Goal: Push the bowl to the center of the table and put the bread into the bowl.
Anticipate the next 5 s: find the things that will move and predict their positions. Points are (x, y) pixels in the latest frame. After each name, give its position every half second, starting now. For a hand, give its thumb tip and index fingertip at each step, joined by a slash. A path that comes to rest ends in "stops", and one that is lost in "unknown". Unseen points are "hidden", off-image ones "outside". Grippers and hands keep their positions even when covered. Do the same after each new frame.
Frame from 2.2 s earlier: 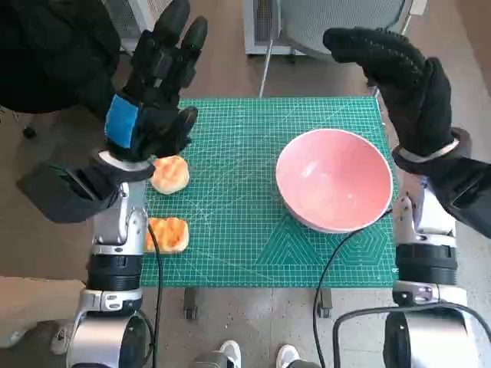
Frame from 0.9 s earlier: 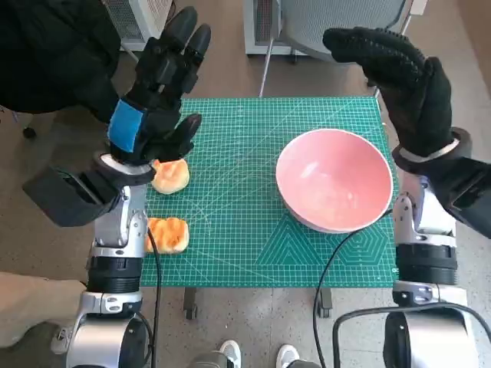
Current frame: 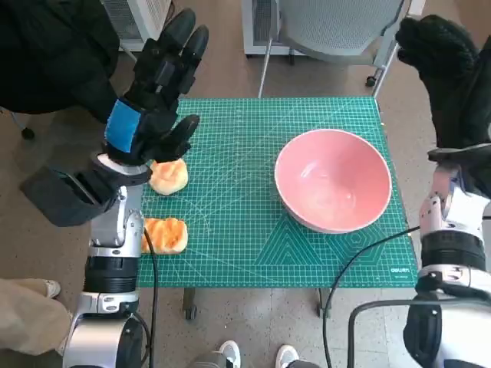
left robot hand: (195, 118)/(204, 28) (195, 119)/(204, 30) (194, 121)/(203, 34) (192, 124)/(201, 37) (185, 126)/(194, 38) (178, 128)/(186, 38) (175, 130)/(181, 40) (173, 133)/(179, 42) (170, 133)/(177, 44) stops
right robot hand: (489, 38)/(404, 23) (488, 50)/(410, 43) (474, 64)/(406, 64) (458, 80)/(401, 85) (450, 94)/(397, 101) (445, 107)/(394, 115) (440, 115)/(391, 124) (435, 120)/(387, 129) (432, 123)/(384, 132) (428, 126)/(381, 135) (423, 127)/(377, 137)

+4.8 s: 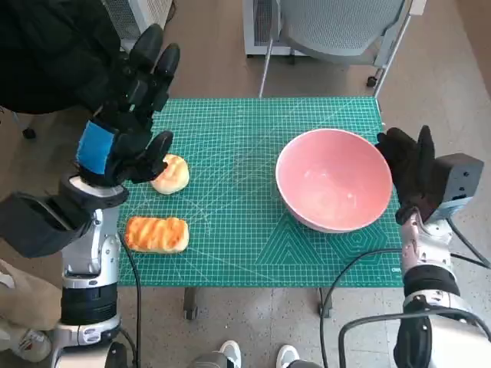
pink bowl: (334, 181) (330, 182) (324, 184) (313, 187) (303, 189) (289, 191) (277, 193) (270, 194) (265, 195) stops
left robot hand: (168, 134)/(175, 47) (167, 133)/(173, 46) (166, 134)/(170, 46) (162, 136)/(165, 47) (156, 140)/(156, 51) (147, 144)/(145, 56) (140, 146)/(138, 60) (136, 145)/(132, 57) stops
right robot hand: (425, 127)/(379, 136) (419, 128)/(373, 137) (410, 127)/(364, 136) (395, 125)/(350, 134) (382, 121)/(337, 131) (365, 118)/(321, 129) (350, 117)/(307, 129) (340, 115)/(299, 128) (334, 110)/(293, 124) (350, 95)/(301, 106) (365, 80)/(310, 88)

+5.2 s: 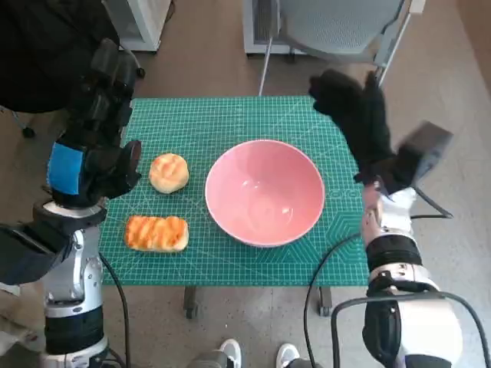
left robot hand: (136, 143)/(130, 56) (134, 143)/(130, 57) (145, 175)/(130, 74) (144, 231)/(144, 138) (153, 260)/(168, 177) (152, 262)/(176, 187) (154, 261)/(175, 193) (156, 259)/(175, 198) (157, 258)/(174, 200) (157, 257)/(174, 202) (158, 253)/(176, 206)
right robot hand: (371, 74)/(313, 81) (408, 70)/(321, 61) (407, 76)/(314, 66) (412, 77)/(316, 65) (409, 80)/(314, 68) (409, 79)/(312, 69) (407, 79)/(311, 70) (405, 81)/(310, 73) (404, 83)/(308, 75) stops

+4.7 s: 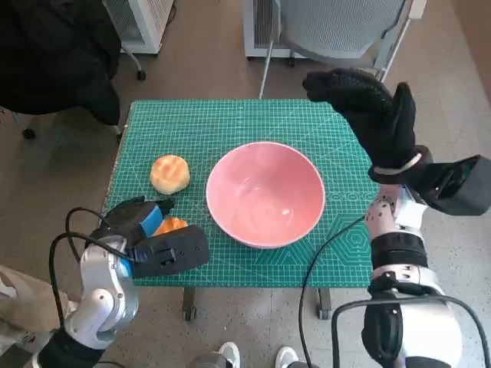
long ridged bread: (156, 235) (156, 234) (155, 232) (152, 226) (154, 214) (178, 191) (208, 165) (246, 149) (261, 148) (258, 160) (256, 193)
left robot hand: (157, 255)/(174, 202) (158, 252)/(177, 209) (158, 248)/(178, 215) (155, 242)/(175, 212) (157, 231)/(175, 200) (180, 210)/(203, 174) (208, 186)/(237, 146) (246, 172)/(278, 129) (261, 170)/(296, 126) (258, 178)/(290, 144) (253, 178)/(291, 130)
right robot hand: (403, 84)/(307, 77) (406, 86)/(308, 78) (407, 87)/(308, 79) (407, 88)/(307, 80) (407, 88)/(307, 81) (408, 88)/(308, 81) (410, 89)/(309, 81) (414, 90)/(311, 80) stops

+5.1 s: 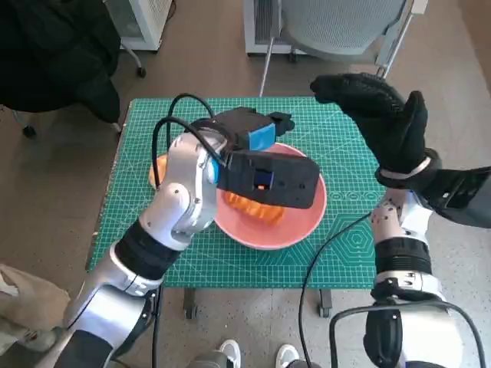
round bread bun: (169, 174) hidden hidden (169, 174) (169, 174) (169, 174) (169, 174) (169, 174) (169, 174) (171, 184) (173, 189)
left robot hand: (252, 178)/(292, 125) (242, 178)/(287, 118) (200, 172)/(252, 102) (141, 163)/(178, 80) (137, 167)/(158, 90) (143, 172)/(160, 104) (157, 182)/(170, 120) (163, 184)/(179, 127) (170, 191)/(186, 138) (172, 195)/(186, 151) (171, 199)/(184, 160)
right robot hand: (416, 93)/(315, 81) (412, 94)/(312, 83) (408, 96)/(310, 85) (408, 96)/(309, 86) (406, 94)/(307, 86) (404, 94)/(306, 86) (406, 94)/(307, 85) (410, 92)/(310, 83) (416, 91)/(314, 81) stops

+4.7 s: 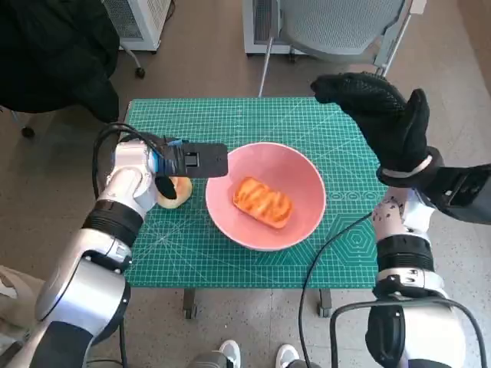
round bread bun: (173, 189) (173, 189) (170, 188) (166, 185) (165, 182) (163, 179) (162, 177) (162, 177) (162, 177) hidden hidden
left robot hand: (172, 197)/(186, 156) (171, 200)/(183, 163) (165, 198)/(180, 164) (158, 194)/(178, 163) (156, 183)/(176, 156) (152, 160)/(177, 137) (154, 146)/(184, 119) (163, 143)/(193, 107) (150, 164)/(195, 105) (145, 183)/(183, 113) (151, 197)/(174, 130)

